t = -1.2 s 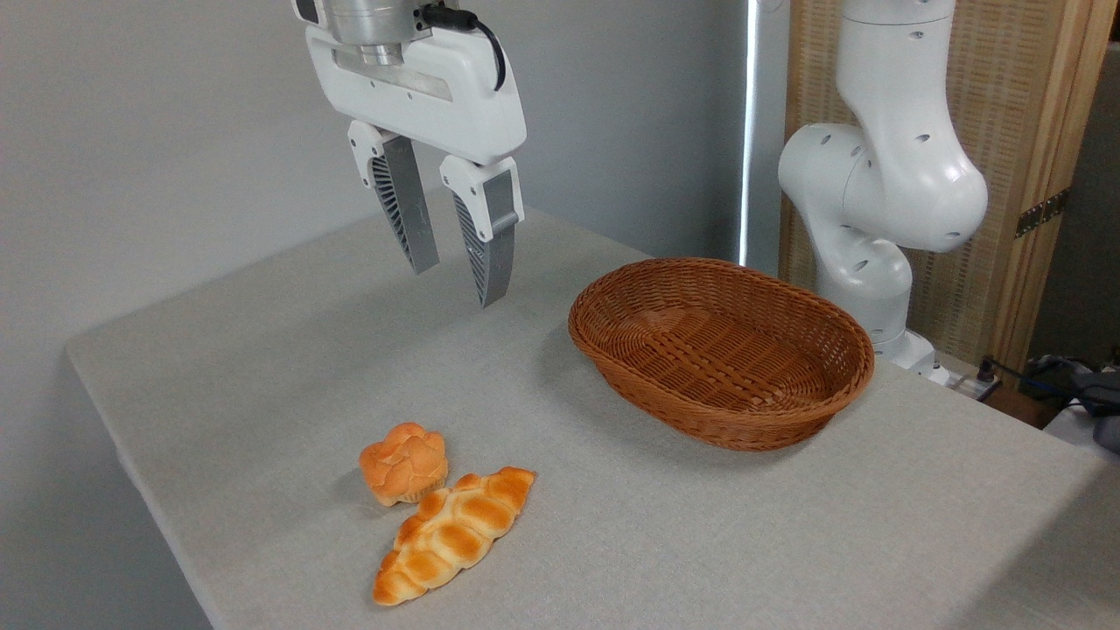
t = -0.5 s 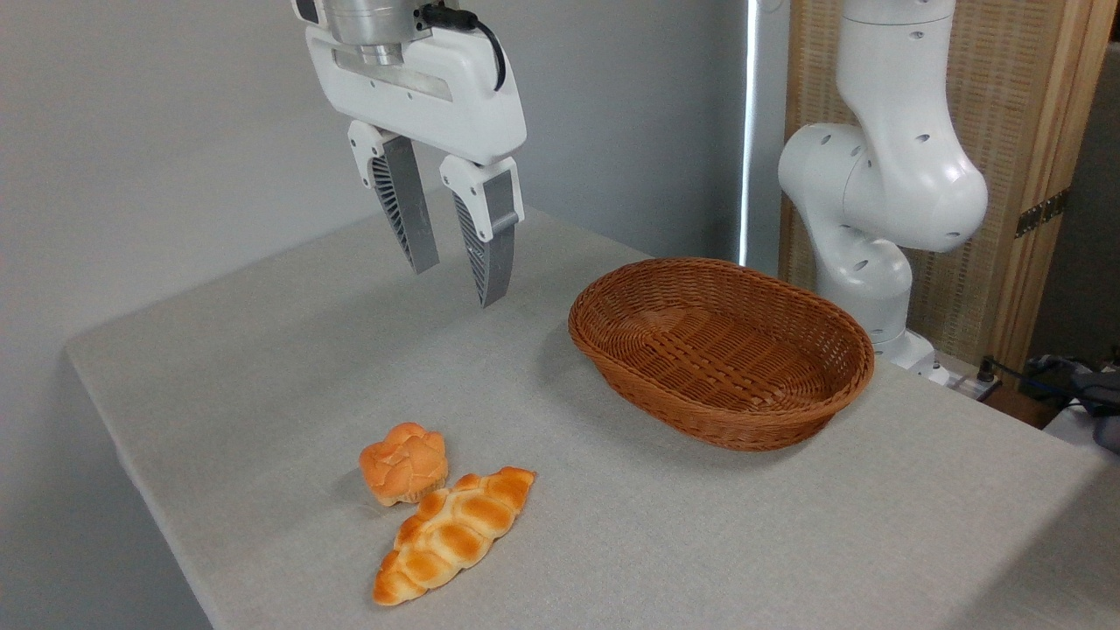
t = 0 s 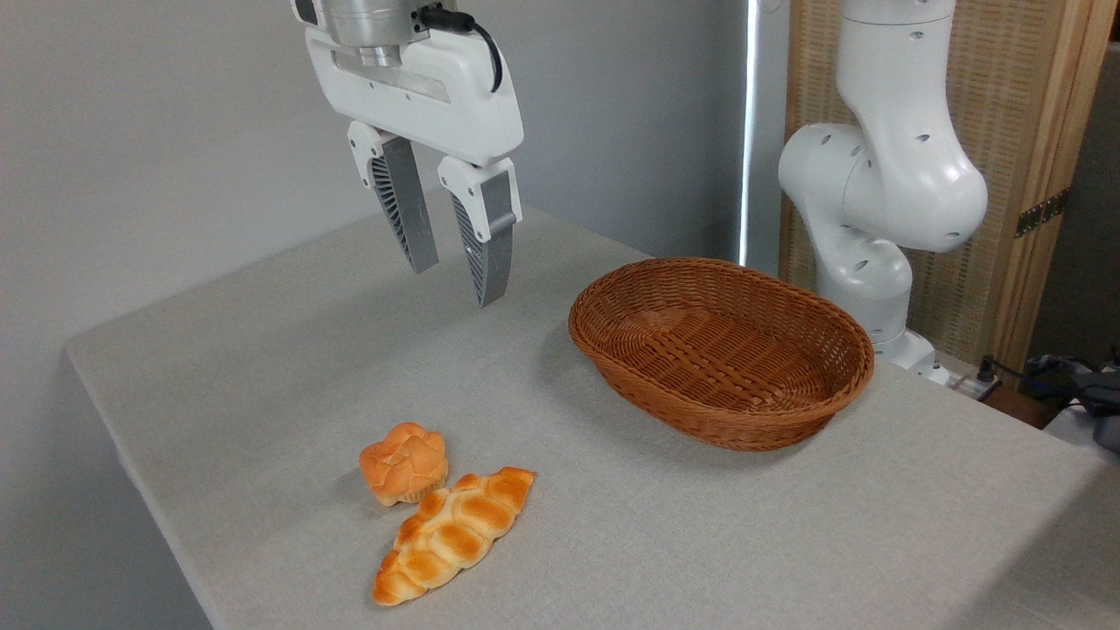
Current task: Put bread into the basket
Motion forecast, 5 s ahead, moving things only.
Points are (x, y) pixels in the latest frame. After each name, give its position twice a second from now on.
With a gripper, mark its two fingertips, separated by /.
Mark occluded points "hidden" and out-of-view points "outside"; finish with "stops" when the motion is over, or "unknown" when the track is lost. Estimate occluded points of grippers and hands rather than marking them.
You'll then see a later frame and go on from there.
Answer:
round orange bread roll: (404, 464) (404, 464) (404, 464) (405, 463) (406, 462) (407, 464) (408, 467) (469, 366) (591, 301) (660, 286) (660, 316)
robot gripper: (425, 270)/(488, 304) (400, 307)/(454, 344) (376, 372)/(417, 417) (379, 420)/(413, 468) (390, 443)/(422, 491) (394, 453)/(420, 488) (397, 460)/(415, 479) (457, 357)/(478, 371) (577, 292)/(598, 305) (647, 280)/(665, 291) (643, 304)/(662, 319)

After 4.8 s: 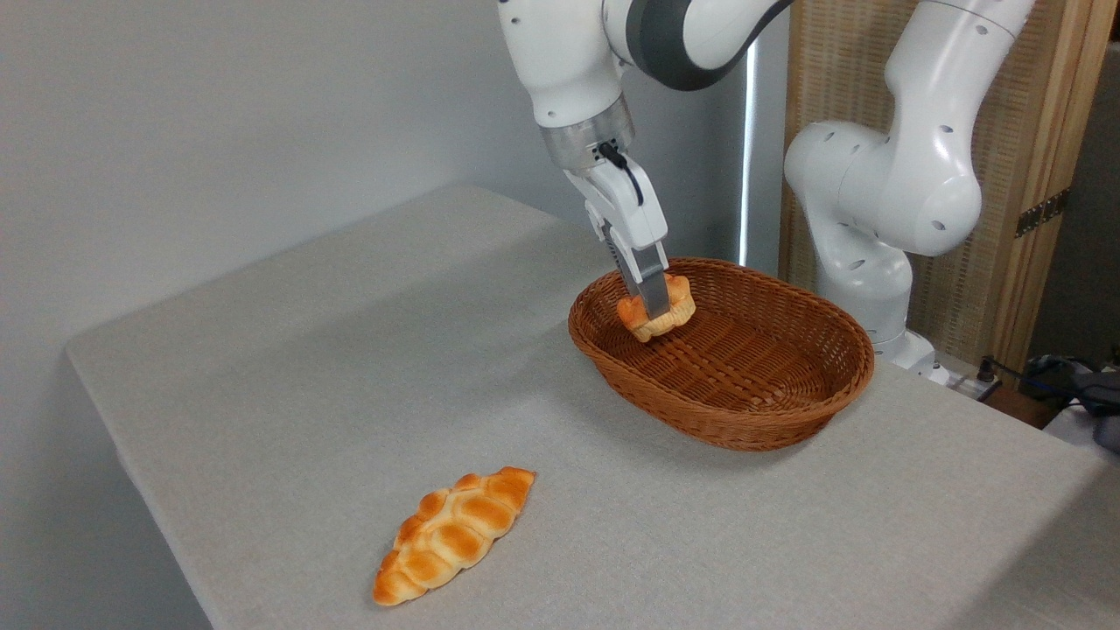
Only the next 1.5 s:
robot gripper: (644, 304)/(660, 315) (641, 304)/(665, 326) (528, 274)/(570, 303) (437, 250)/(493, 285)

